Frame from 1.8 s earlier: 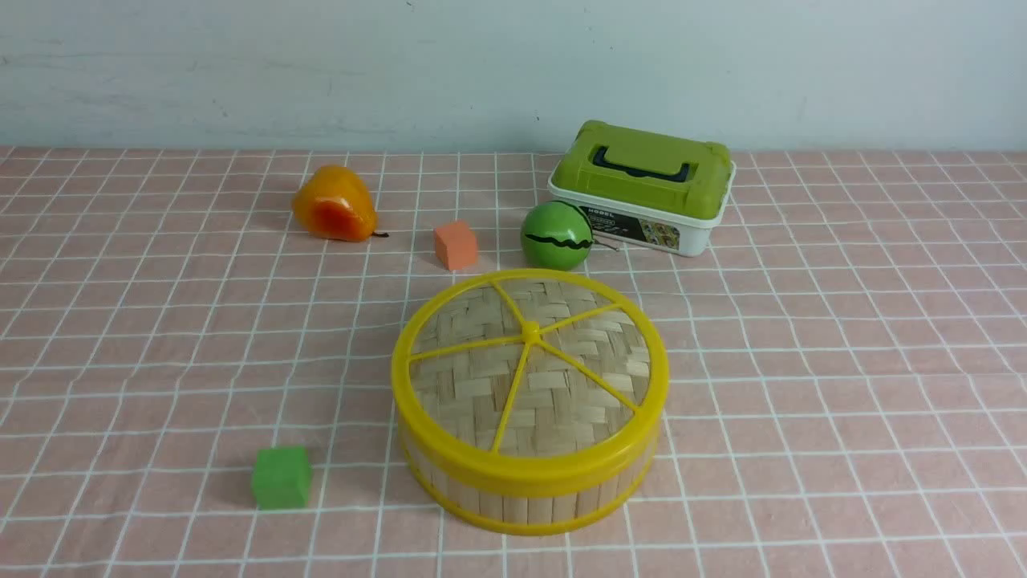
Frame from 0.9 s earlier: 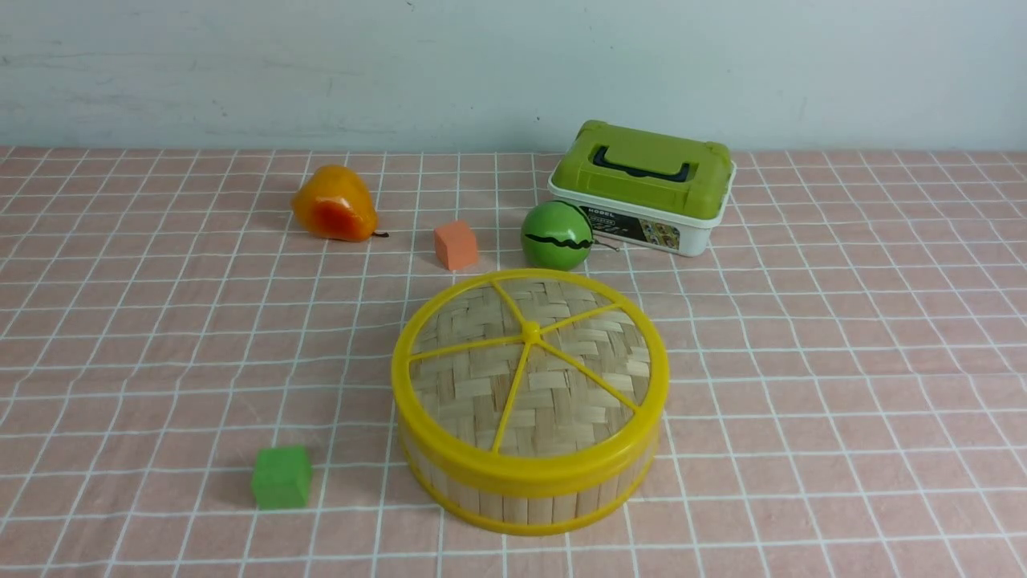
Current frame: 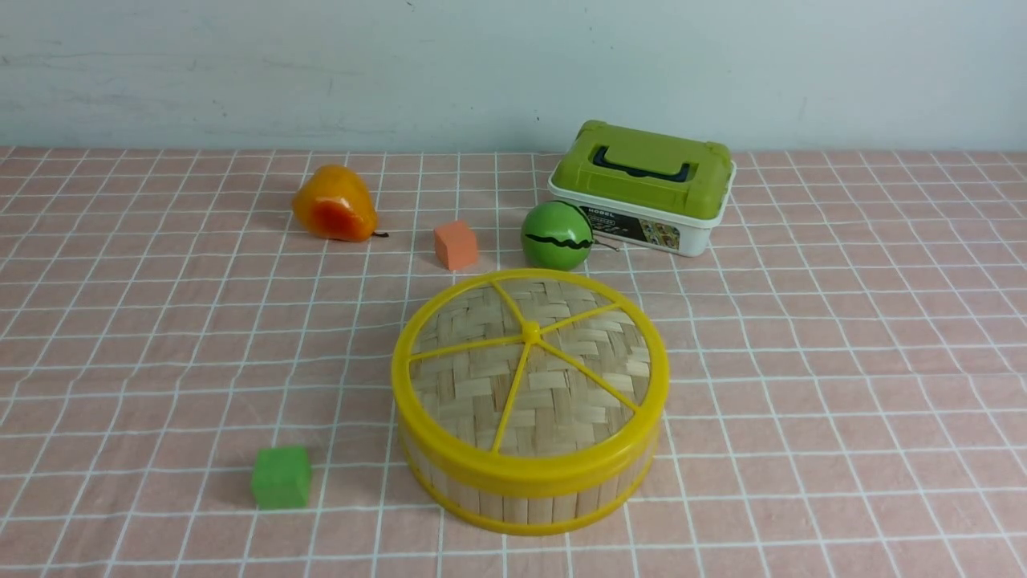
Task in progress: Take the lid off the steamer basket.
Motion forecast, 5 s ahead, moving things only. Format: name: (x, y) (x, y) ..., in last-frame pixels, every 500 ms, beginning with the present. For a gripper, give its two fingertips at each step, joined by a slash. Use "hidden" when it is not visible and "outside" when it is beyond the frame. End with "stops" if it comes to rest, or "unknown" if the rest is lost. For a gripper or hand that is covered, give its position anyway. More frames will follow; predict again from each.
yellow-rimmed woven steamer lid: (530, 376) (530, 376) (530, 376) (530, 376) (530, 376) (529, 358) (529, 312) (528, 267) (796, 276) (871, 391) (836, 423)
robot's right gripper: outside outside outside (892, 349)/(894, 347) (631, 299)/(656, 279) (516, 328)/(566, 295) (516, 338)/(536, 326) (524, 219)/(535, 212) (876, 165)/(891, 158) (874, 362)/(887, 358) (821, 387)/(845, 382)

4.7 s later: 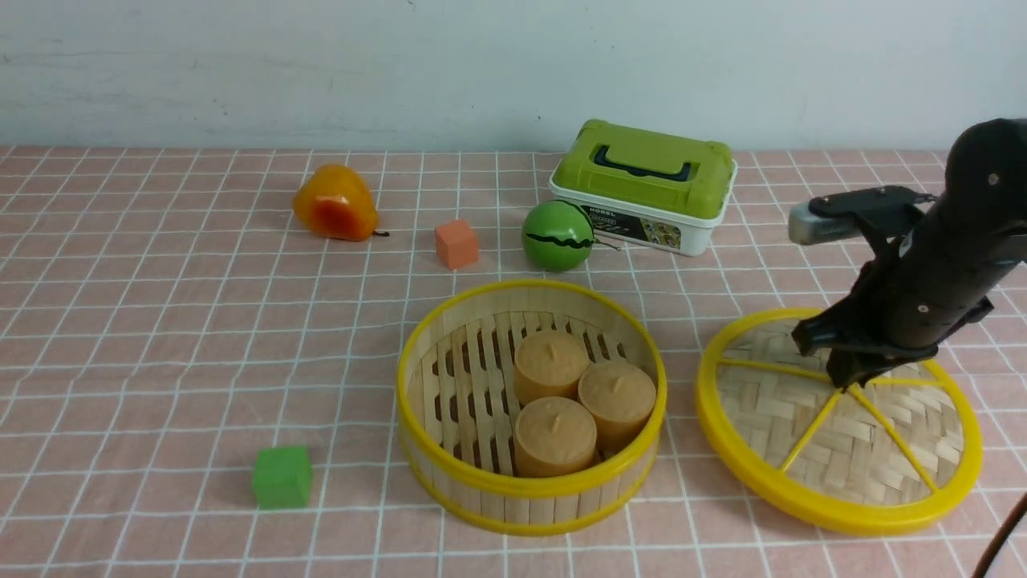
yellow-rimmed woven steamer lid: (839, 419) (833, 426) (828, 434) stops
robot's right gripper: (837, 374)/(849, 371) (816, 395)/(858, 386) (898, 217)/(909, 214) outside outside outside outside outside outside stops

